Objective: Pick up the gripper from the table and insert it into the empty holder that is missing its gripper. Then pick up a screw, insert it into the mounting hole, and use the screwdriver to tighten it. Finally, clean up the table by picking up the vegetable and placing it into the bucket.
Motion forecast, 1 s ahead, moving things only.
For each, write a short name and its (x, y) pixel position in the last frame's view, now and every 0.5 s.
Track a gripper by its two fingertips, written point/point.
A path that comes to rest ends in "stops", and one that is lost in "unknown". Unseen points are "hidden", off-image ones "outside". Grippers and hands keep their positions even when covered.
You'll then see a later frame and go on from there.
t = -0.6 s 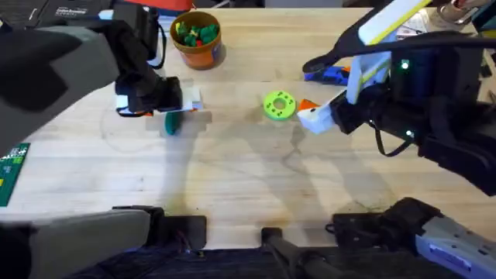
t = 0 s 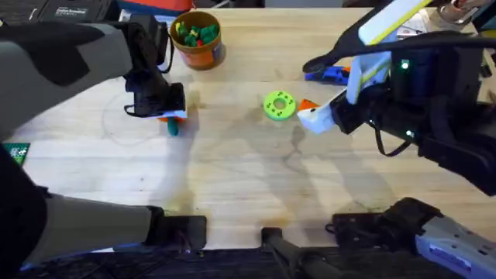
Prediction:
green toy vegetable: (172, 119) (165, 56) (187, 29)
left gripper: (164, 120)/(180, 120) (156, 53)/(172, 53) (150, 34)/(194, 26)

